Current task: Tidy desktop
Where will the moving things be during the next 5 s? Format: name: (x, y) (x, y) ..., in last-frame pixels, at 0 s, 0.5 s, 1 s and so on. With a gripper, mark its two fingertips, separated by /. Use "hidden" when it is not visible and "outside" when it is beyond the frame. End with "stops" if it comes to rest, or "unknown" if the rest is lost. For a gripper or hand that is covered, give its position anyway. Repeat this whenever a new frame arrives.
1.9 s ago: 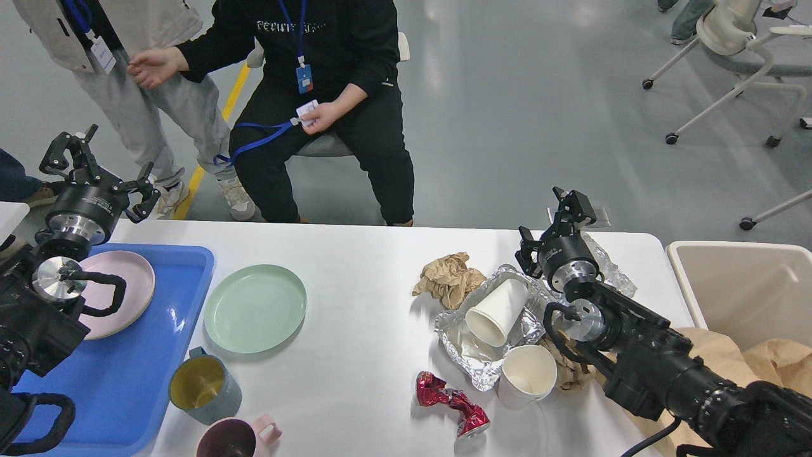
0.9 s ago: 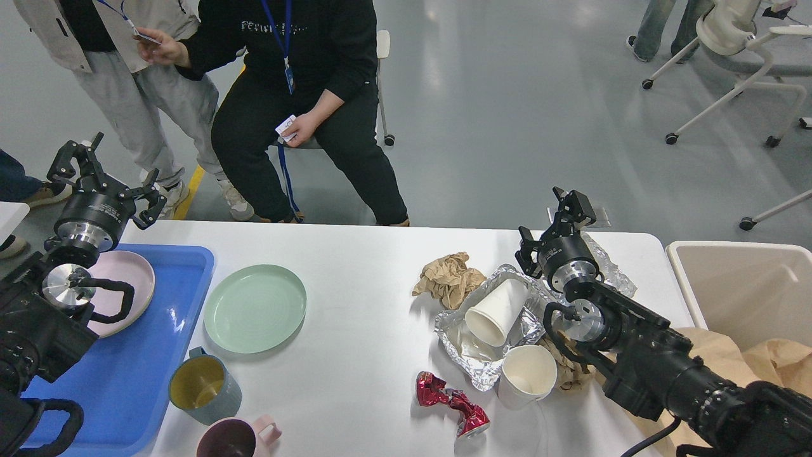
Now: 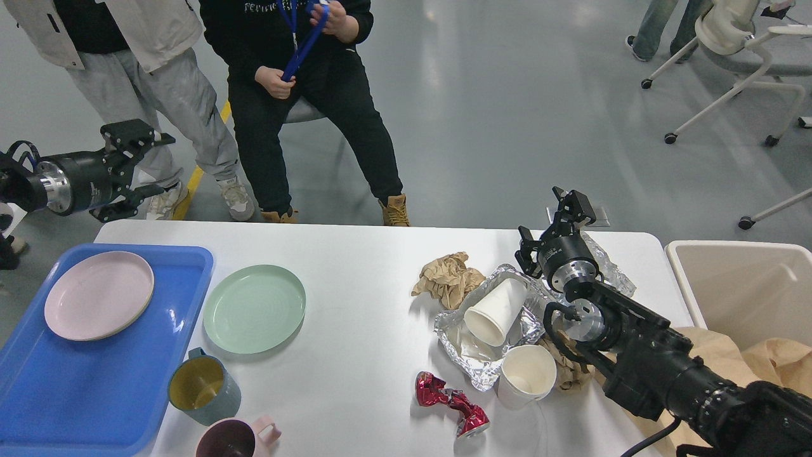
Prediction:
teal mug with yellow interior: (204, 387) (204, 387) (204, 387) (204, 387) (204, 387) (204, 387) (204, 387) (204, 387) (214, 384) (228, 335) (161, 332)
robot's left gripper: (177, 154)/(160, 197) (182, 214)/(134, 237) (200, 313)/(142, 333) (194, 363)/(132, 381) (186, 372)/(124, 387) (191, 385)/(132, 398) (184, 386)/(146, 395) (177, 385)/(161, 388) (180, 386)/(180, 386) (199, 337)/(199, 337) (82, 316)/(82, 316)

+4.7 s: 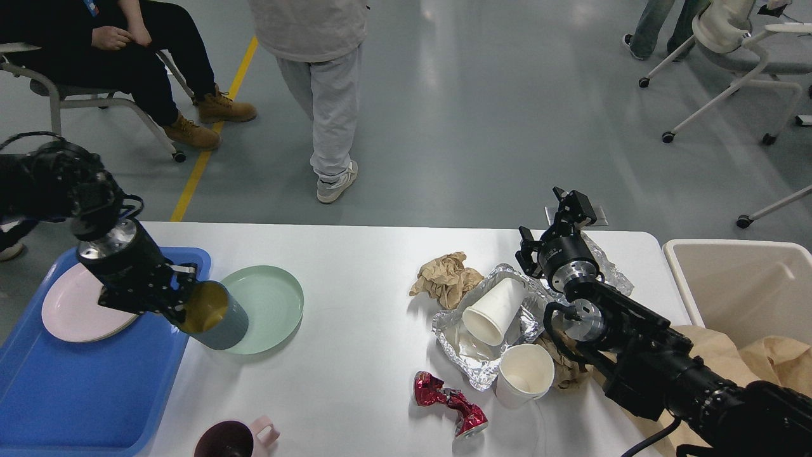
teal mug with yellow interior: (212, 314) (124, 345) (39, 376) (35, 382) (33, 395) stops
robot's left gripper: (181, 318)/(181, 318) (34, 339)/(34, 339) outside outside (21, 382)/outside (77, 305)/(13, 324) (221, 281)/(162, 284) (244, 365)/(182, 361) (233, 444)/(171, 441) (229, 456)/(179, 454) (221, 455)/(192, 453)

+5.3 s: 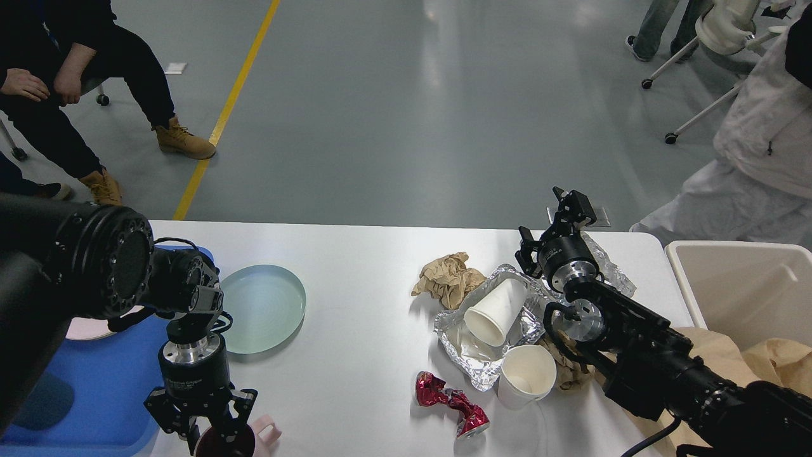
pink mug: (235, 444) (205, 404) (176, 364) (113, 354) (105, 377) (101, 391) stops
robot's left gripper: (215, 452)/(206, 451) (216, 446)/(216, 446) (204, 343)/(204, 343) (62, 373)/(62, 373) (63, 400)/(60, 401) (88, 404)/(54, 418) (107, 345)/(45, 369) (206, 305)/(153, 312) (234, 317)/(185, 324) (243, 330)/(196, 342) (239, 335)/(195, 349)

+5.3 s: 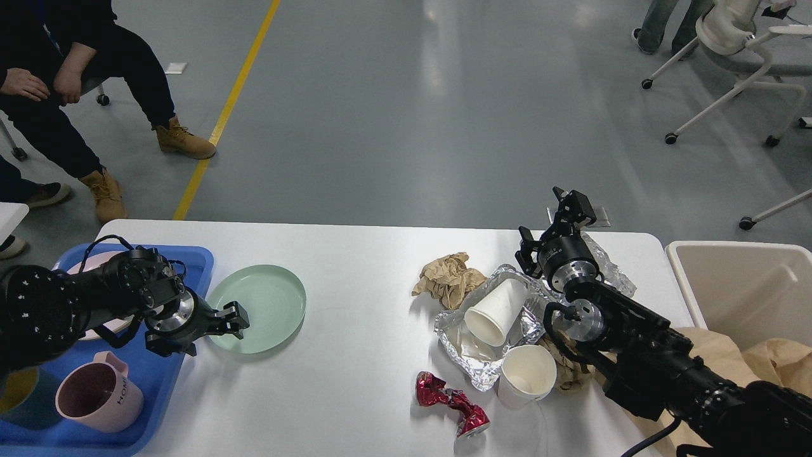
green plate: (255, 308) (260, 316) (267, 326) (253, 296) (185, 246) (107, 263) (66, 277) (85, 285) (106, 294) stops
robot's left gripper: (236, 335)/(200, 348) (222, 371)/(222, 371) (223, 371)/(223, 371) (203, 306)/(203, 306) (116, 261)/(116, 261) (22, 274)/(22, 274) (3, 306)/(3, 306) (38, 303)/(29, 308) (73, 284)/(24, 316) (95, 254)/(59, 295) (118, 181)/(131, 229)

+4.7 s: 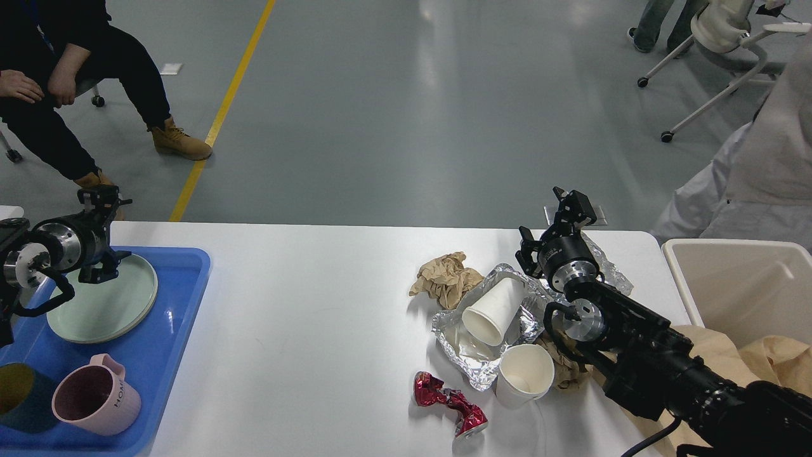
robot's left gripper: (125, 204)/(123, 252) (115, 145)/(147, 190) (122, 105)/(167, 145) (134, 131)/(182, 162) (166, 163)/(212, 191) (151, 161)/(202, 183) (126, 160)/(182, 177) stops
robot's right gripper: (554, 187)/(523, 223) (554, 187)/(523, 223) (554, 187)/(523, 223) (554, 187)/(523, 223) (554, 187)/(523, 223) (554, 187)/(523, 223) (554, 187)/(523, 223) (559, 180)/(528, 216) (618, 150)/(584, 187) (630, 142)/(595, 180) (674, 107)/(635, 147)

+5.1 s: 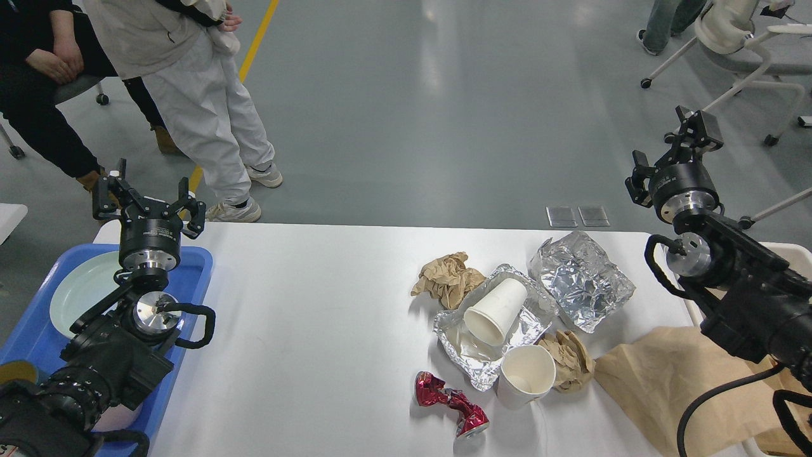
brown paper bag: (693, 391) (693, 391) (693, 391) (693, 391) (693, 391) (692, 393) (692, 394) (695, 398) (706, 400) (727, 340) (751, 272)
robot's right gripper: (677, 106)/(638, 146) (591, 92)/(583, 140) (548, 210)/(595, 224) (572, 244)/(632, 247) (646, 324)/(708, 334) (649, 337)/(706, 352) (654, 344)/(710, 358) (681, 362)/(681, 362) (699, 365)/(699, 365) (746, 289)/(746, 289) (788, 176)/(788, 176)

